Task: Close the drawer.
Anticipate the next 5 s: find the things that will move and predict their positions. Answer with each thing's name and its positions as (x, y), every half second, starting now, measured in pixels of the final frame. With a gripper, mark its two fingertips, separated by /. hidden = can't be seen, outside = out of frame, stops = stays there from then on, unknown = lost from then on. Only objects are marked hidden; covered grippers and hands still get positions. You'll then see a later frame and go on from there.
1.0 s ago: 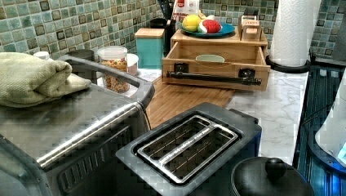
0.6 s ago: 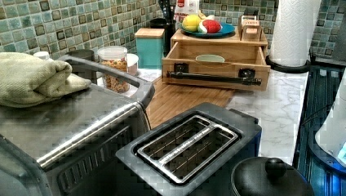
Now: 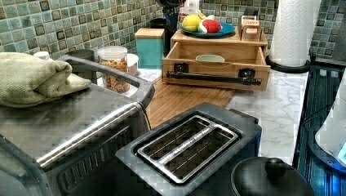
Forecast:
wooden drawer with black handle: (216, 67) (216, 67) (216, 67) (216, 67) (216, 67) (216, 67) (216, 66) (216, 62) (217, 58) (218, 54) (218, 54)
black robot gripper: (173, 32)/(171, 31) (178, 41)/(177, 39) (183, 51)/(182, 49) (190, 70)/(189, 68) (198, 83)/(197, 81) (205, 92)/(205, 90) (209, 93)/(209, 91) (214, 88)/(214, 86) (216, 83)/(216, 81) (220, 75)/(220, 73) (217, 74)/(218, 72)

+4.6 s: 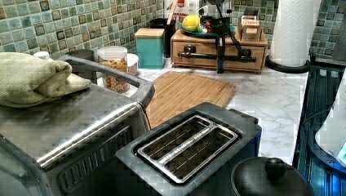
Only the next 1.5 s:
black robot gripper: (221, 73)/(221, 71) (217, 74)/(217, 72) (214, 75)/(214, 73) (213, 76)/(213, 74)

